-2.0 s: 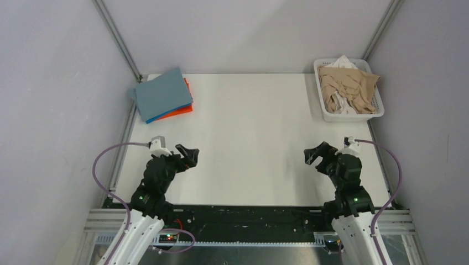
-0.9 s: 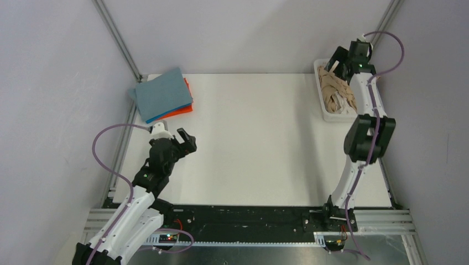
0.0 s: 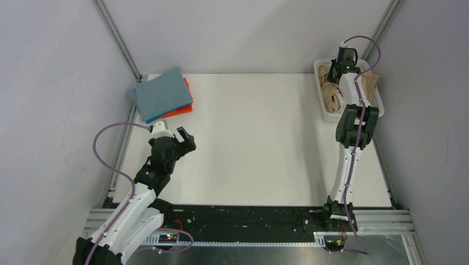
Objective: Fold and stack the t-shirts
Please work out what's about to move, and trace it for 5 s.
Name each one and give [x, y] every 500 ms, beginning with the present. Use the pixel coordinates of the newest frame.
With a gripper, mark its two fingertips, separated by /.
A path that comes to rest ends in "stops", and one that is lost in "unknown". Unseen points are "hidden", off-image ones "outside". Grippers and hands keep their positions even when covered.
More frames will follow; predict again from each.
tan t-shirt: [349, 89] [344, 81] [342, 71] [292, 105] [245, 138] [242, 154] [246, 155] [244, 155] [243, 155] [242, 152] [257, 151]
robot's left gripper: [173, 144]/[192, 136] [172, 143]/[191, 135] [172, 141]/[191, 134] [174, 140]/[192, 134] [172, 146]/[189, 138] [186, 158]/[202, 150] [211, 182]/[230, 183] [227, 184]/[228, 184] [221, 179]/[221, 179] [211, 172]/[211, 172] [191, 148]/[191, 148]
robot's right gripper: [332, 80]/[333, 80] [347, 54]/[349, 54] [358, 9]/[359, 9] outside [250, 53]/[251, 52] [275, 127]/[276, 127] [282, 124]/[301, 128] [265, 140]/[283, 136] [249, 138]/[264, 131] [266, 135]/[266, 135] [306, 134]/[306, 134]

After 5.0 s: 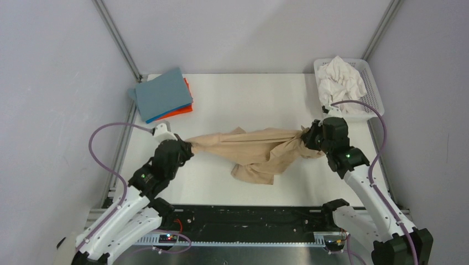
tan t-shirt: [258, 151] [254, 95] [254, 79] [248, 144] [248, 145] [249, 143] [258, 142] [265, 156] stops
robot's left gripper: [189, 143]/[189, 143] [175, 45]/[175, 45] [169, 64]/[170, 64] [160, 146]/[179, 136] [193, 157]/[211, 151] [202, 162]/[220, 156] [222, 115]/[237, 108] [229, 109]/[243, 102] [237, 141]/[256, 148] [232, 176]/[245, 185] [227, 178]/[227, 178]
robot's right gripper: [304, 136]/[305, 136] [312, 52]/[313, 52] [307, 80]/[308, 80] [268, 173]/[288, 171] [278, 149]/[298, 153] [271, 158]/[289, 162] [247, 191]/[262, 185] [236, 192]/[252, 182] [296, 156]/[313, 166] [294, 166]/[310, 176] [294, 164]/[310, 174]

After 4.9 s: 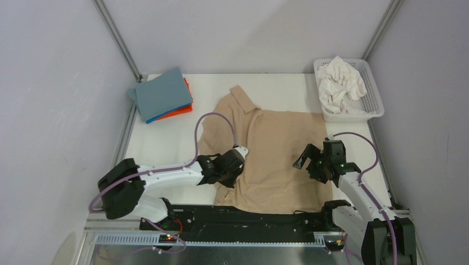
tan t-shirt: [265, 156] [264, 156] [259, 157] [258, 157] [258, 157] [258, 157] [257, 153] [256, 151] [256, 151] [255, 150] [252, 140]
robot's left gripper: [233, 181]/[235, 182] [197, 181]/[197, 181] [178, 185]/[193, 170] [210, 148]/[231, 143] [204, 159]/[223, 154] [203, 161]/[222, 156] [202, 163]/[220, 158] [201, 163]/[220, 159] [201, 157]/[220, 152] [211, 140]/[230, 137] [207, 131]/[225, 126]
robot's right gripper: [294, 165]/[310, 175] [294, 163]/[310, 173] [298, 164]/[315, 175] [290, 156]/[309, 163] [242, 118]/[260, 120] [230, 112]/[246, 116] [231, 97]/[244, 107] [242, 61]/[249, 75] [264, 88]/[279, 97] [282, 133]/[301, 138] [280, 123]/[298, 128]

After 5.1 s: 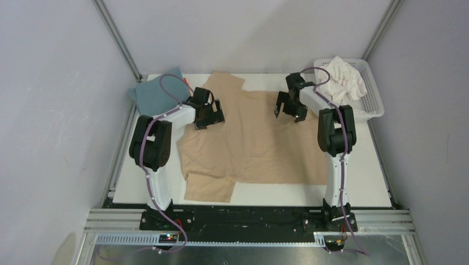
robot's left gripper: [206, 127]/[223, 122] [207, 118]/[223, 112] [191, 155]/[211, 149] [180, 188]/[196, 180] [192, 179]/[199, 175] [203, 176]/[203, 176] [206, 182]/[206, 182] [210, 189]/[210, 189] [213, 208]/[213, 208] [214, 201]/[214, 201] [215, 165]/[215, 165]
robot's right gripper: [278, 117]/[296, 121] [280, 106]/[297, 110] [287, 130]/[307, 136] [303, 143]/[321, 154] [303, 145]/[322, 156] [308, 147]/[326, 159] [322, 169]/[332, 181] [322, 171]/[322, 171] [321, 175]/[321, 175] [319, 179]/[319, 179] [320, 159]/[320, 159]

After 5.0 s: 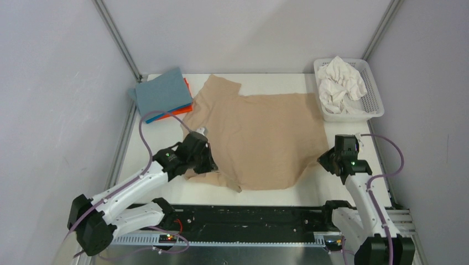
tan t-shirt: [252, 138] [253, 129] [253, 126] [253, 124] [253, 124] [253, 125] [248, 134] [248, 148] [246, 154] stops
robot's left gripper: [216, 168]/[216, 168] [203, 145]/[203, 145] [203, 128]/[203, 128] [203, 122]/[205, 121] [193, 119]/[212, 113] [201, 141]/[219, 136] [197, 154]/[215, 148] [196, 173]/[214, 166] [191, 179]/[209, 171] [188, 140]/[208, 132] [197, 94]/[215, 89]
robot's right gripper: [320, 160]/[320, 160] [322, 143]/[322, 143] [325, 142]/[325, 142] [323, 139]/[324, 139] [319, 129]/[333, 145] [294, 139]/[310, 149] [294, 148]/[310, 159] [293, 179]/[311, 190] [292, 187]/[311, 197] [295, 154]/[315, 162] [290, 141]/[308, 149]

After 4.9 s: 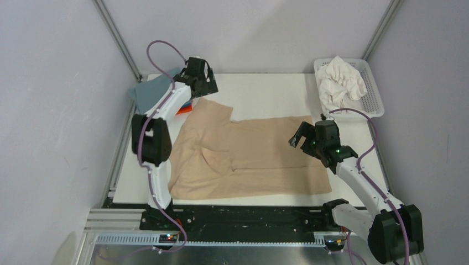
tan t-shirt: [245, 154] [245, 154] [245, 154] [245, 155] [245, 155] [245, 155] [246, 156] [246, 156] [247, 159] [249, 168] [249, 170]
robot's left gripper: [195, 96]/[213, 91] [195, 97]/[211, 90] [201, 103]/[216, 96] [208, 105]/[210, 104] [208, 105]/[208, 105] [208, 105]/[208, 105] [207, 106]/[207, 106] [206, 106]/[206, 106] [205, 119]/[205, 119] [198, 139]/[198, 139] [195, 153]/[195, 153]
robot's right gripper: [290, 141]/[308, 149] [291, 140]/[309, 148] [292, 140]/[310, 148] [295, 140]/[312, 148] [297, 114]/[315, 121] [296, 111]/[311, 114] [303, 119]/[309, 120] [305, 121]/[305, 121] [305, 124]/[305, 124] [312, 135]/[312, 135] [314, 138]/[314, 138]

